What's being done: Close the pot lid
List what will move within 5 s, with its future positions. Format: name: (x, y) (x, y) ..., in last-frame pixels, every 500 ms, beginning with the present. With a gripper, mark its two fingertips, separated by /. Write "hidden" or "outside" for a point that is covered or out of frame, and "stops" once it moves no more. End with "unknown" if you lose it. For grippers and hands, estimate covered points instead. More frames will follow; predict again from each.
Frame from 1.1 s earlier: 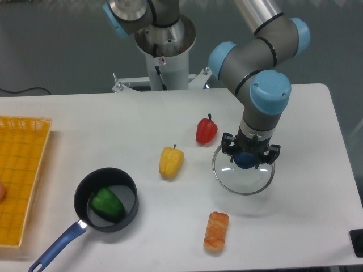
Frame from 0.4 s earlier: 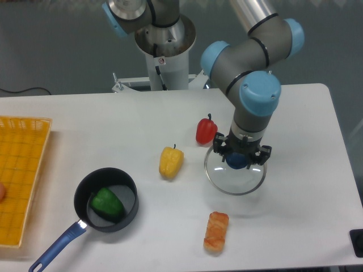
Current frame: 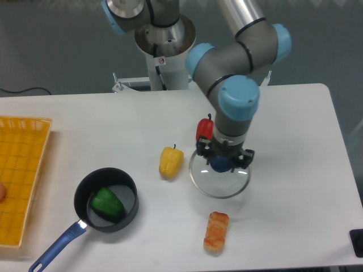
glass pot lid with blue knob: (220, 172) (193, 176) (167, 179) (141, 180) (122, 181) (119, 184) (117, 188) (112, 190) (107, 193) (106, 195) (106, 196)
gripper: (228, 168)/(212, 163) (201, 174)/(184, 169) (172, 176)/(156, 170) (141, 180)/(125, 174) (126, 178)/(111, 173) (123, 182)/(108, 177) (122, 188)/(107, 183) (117, 190)/(102, 184) (112, 193)/(97, 187) (112, 195)/(96, 189) (110, 197)/(95, 191)

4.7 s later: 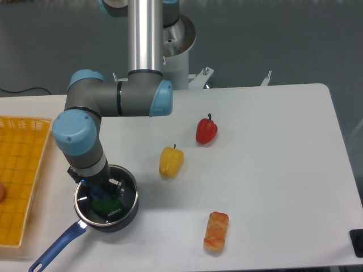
gripper: (111, 195)/(96, 189) (110, 197)/(95, 192) (110, 197)/(93, 191) (111, 197)/(92, 191) (111, 197)/(89, 189) (115, 197)/(86, 186) (116, 196)/(87, 186) (119, 194)/(91, 182) (138, 187)/(113, 171) (174, 177)/(151, 157) (212, 172)/(191, 149)

